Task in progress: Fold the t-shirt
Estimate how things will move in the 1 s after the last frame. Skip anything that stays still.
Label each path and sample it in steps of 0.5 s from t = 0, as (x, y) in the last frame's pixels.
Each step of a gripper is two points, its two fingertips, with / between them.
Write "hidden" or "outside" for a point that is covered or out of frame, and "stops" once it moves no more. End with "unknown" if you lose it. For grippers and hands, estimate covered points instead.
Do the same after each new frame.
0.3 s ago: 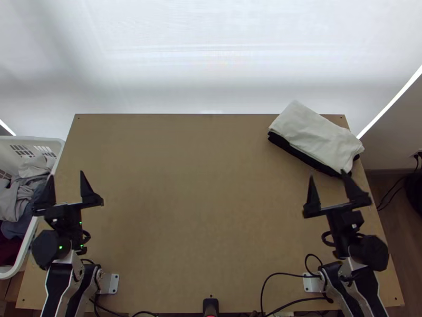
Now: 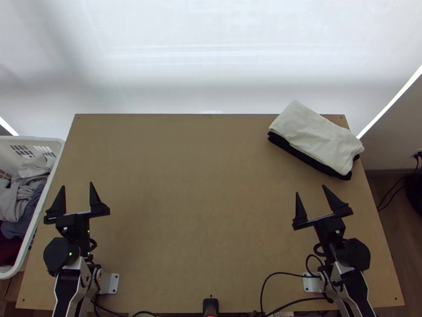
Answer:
robot's left gripper: (79, 182)/(79, 182) (87, 189)/(87, 189) (88, 189)/(88, 189)

